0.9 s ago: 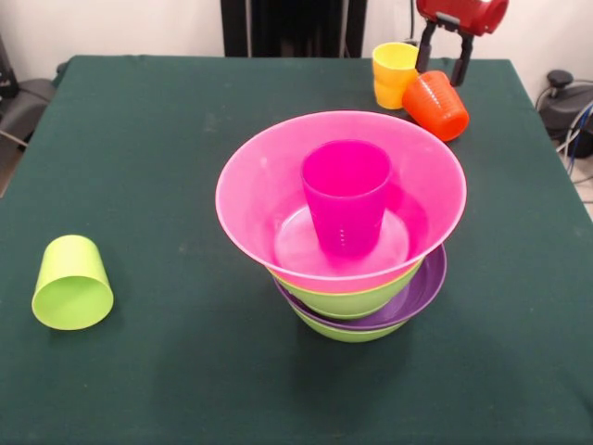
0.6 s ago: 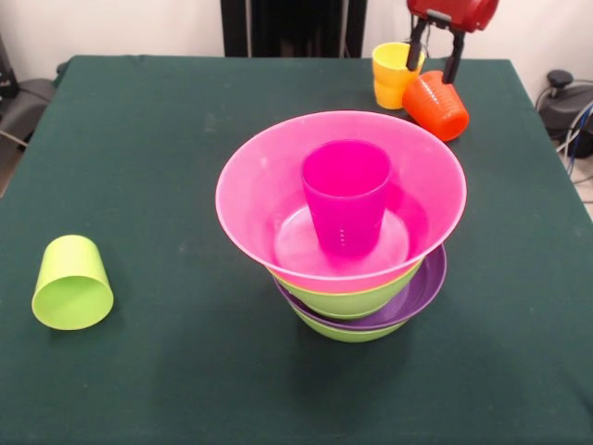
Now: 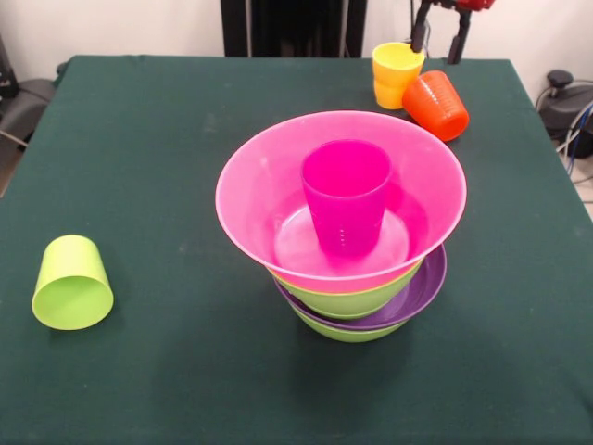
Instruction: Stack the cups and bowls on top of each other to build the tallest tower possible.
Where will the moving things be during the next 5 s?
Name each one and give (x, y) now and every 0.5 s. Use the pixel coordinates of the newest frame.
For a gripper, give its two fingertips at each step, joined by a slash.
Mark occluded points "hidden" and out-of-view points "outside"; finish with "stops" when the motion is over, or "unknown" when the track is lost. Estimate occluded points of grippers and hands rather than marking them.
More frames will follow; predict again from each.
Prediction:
yellow cup: (397, 74) (397, 74) (397, 74) (397, 74) (395, 66) (392, 60) (389, 58) (386, 58) stops
gripper: (452, 54)/(425, 45) (449, 45)/(424, 36) (450, 40)/(425, 33) (442, 51)/(418, 43) (425, 51)/(404, 43) (414, 47)/(395, 38) (425, 36)/(405, 27) (441, 28)/(419, 22) (435, 30)/(414, 23) (419, 35)/(399, 26) (411, 36)/(392, 27)

